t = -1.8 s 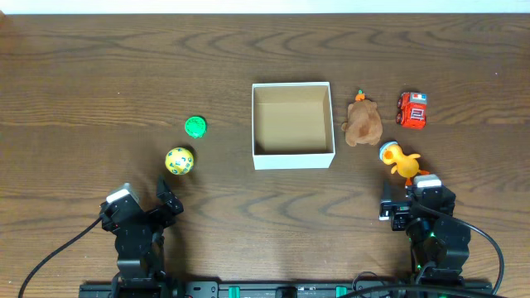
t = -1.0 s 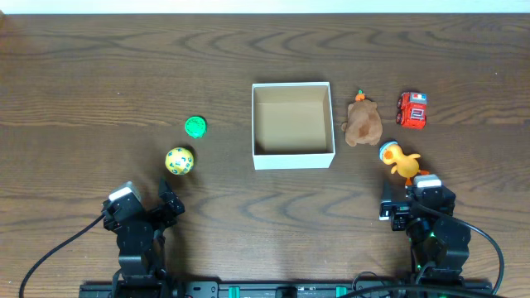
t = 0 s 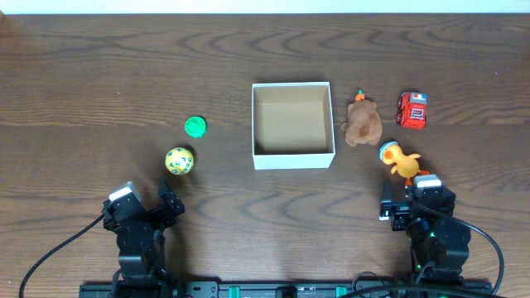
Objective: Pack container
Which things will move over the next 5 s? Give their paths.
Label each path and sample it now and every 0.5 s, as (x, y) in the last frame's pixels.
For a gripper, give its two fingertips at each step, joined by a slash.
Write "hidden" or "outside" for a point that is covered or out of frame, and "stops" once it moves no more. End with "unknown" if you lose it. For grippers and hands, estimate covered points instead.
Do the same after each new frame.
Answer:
brown capybara plush: (363, 121) (363, 121) (363, 121) (363, 121) (363, 121) (363, 121) (363, 121) (363, 117) (337, 101) (287, 101) (273, 121)
robot's left gripper: (123, 195)/(162, 178) (123, 195)/(162, 178) (123, 192)/(162, 176) (136, 188)/(175, 176) (130, 172)/(172, 158) (137, 162)/(178, 150) (137, 174)/(179, 162) stops
robot's right gripper: (386, 182)/(430, 179) (386, 182)/(430, 179) (386, 182)/(430, 179) (365, 181)/(400, 177) (394, 145)/(439, 150) (380, 100)/(421, 106) (347, 116)/(382, 118) (358, 122)/(370, 123) (335, 85)/(349, 83) (271, 108)/(283, 107) (259, 113)/(284, 111)

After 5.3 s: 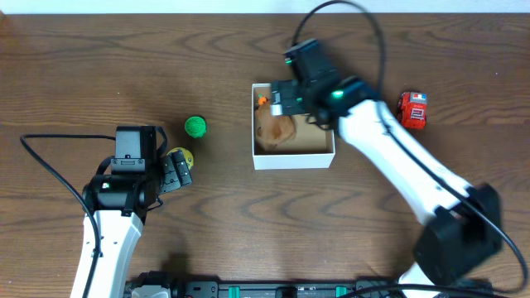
red toy fire truck: (412, 110) (412, 110) (412, 110) (412, 101) (412, 92) (352, 86) (311, 103) (313, 122) stops
robot's right gripper: (276, 93)/(310, 91) (405, 82)/(441, 97) (400, 102)/(430, 116) (404, 109)/(424, 117) (405, 94)/(425, 102) (351, 80)/(374, 83) (299, 109)/(323, 108) (298, 105)/(331, 104) (385, 110)/(424, 120) (391, 149)/(423, 155) (398, 154)/(405, 155)

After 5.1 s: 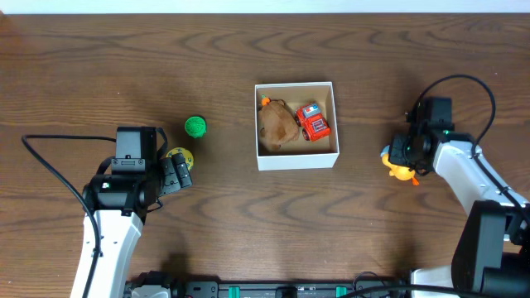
yellow duck with blue cap: (401, 165) (365, 155) (330, 146) (309, 140) stops
yellow ball with blue markings: (179, 161) (179, 161) (179, 161) (179, 161) hidden hidden (180, 160) (190, 140) (210, 101) hidden hidden
robot's left gripper: (138, 180)/(180, 169) (138, 180)/(180, 168) (138, 180)/(180, 168) (138, 180)/(180, 168) (138, 175)/(180, 162) (159, 172)/(196, 163) (167, 158)/(196, 153) (173, 158)/(189, 156) (218, 94)/(235, 97) (265, 122)/(282, 128) (253, 115)/(289, 128)
robot's right gripper: (399, 154)/(403, 155) (340, 97)/(341, 97) (299, 123)/(309, 120) (306, 107)/(330, 99) (415, 101)/(452, 121) (419, 104)/(454, 126) stops

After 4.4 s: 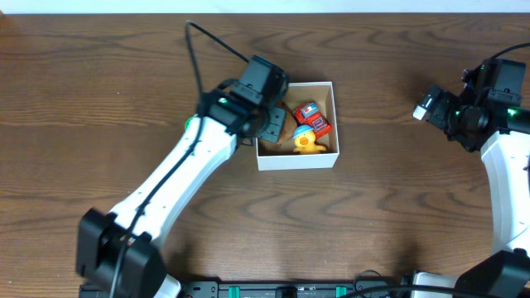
green round plastic toy: (195, 127) (195, 127) (195, 127) (195, 127) (195, 127) (195, 129) hidden hidden hidden (289, 102) (289, 102)
robot's left gripper: (263, 117)/(277, 122) (255, 114)/(294, 129) (192, 109)/(231, 111) (171, 114)/(207, 110) (179, 126)/(208, 124) (186, 126)/(204, 124) (197, 95)/(218, 94) (284, 94)/(303, 101) (265, 82)/(304, 96) (194, 80)/(245, 92) (167, 79)/(220, 87)

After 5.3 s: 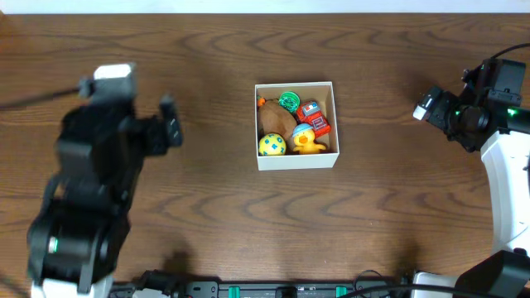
robot's left gripper: (112, 95)/(171, 93) (136, 163)/(183, 163) (147, 179)/(190, 179) stops
robot's right gripper: (419, 104)/(454, 126) (418, 104)/(453, 126) (418, 104)/(453, 126) (418, 104)/(453, 126) (418, 104)/(453, 126) (417, 103)/(454, 125) (404, 117)/(455, 119) (390, 169)/(434, 171) (387, 178)/(430, 181) stops

